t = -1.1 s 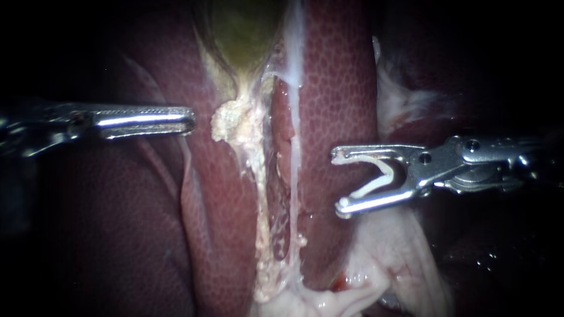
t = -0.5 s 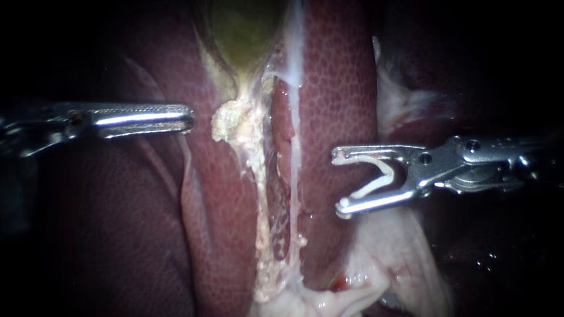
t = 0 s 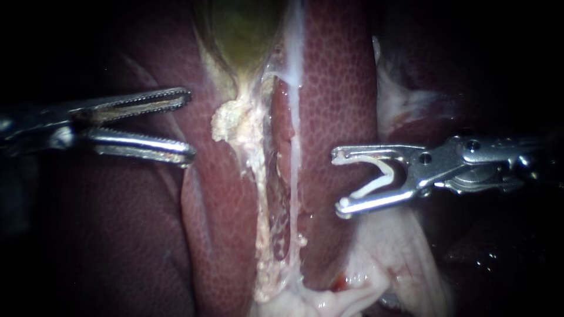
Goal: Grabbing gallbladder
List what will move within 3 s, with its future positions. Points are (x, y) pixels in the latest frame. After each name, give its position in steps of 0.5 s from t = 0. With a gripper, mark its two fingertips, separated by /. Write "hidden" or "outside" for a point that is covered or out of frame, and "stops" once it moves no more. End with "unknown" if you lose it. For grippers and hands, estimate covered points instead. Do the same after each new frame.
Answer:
left gripper: (189, 95)/(194, 157) (219, 103)/(223, 164) (229, 113)/(231, 152) (239, 122)/(240, 140) (223, 114)/(223, 123) (192, 90)/(192, 99) (188, 89)/(188, 99)

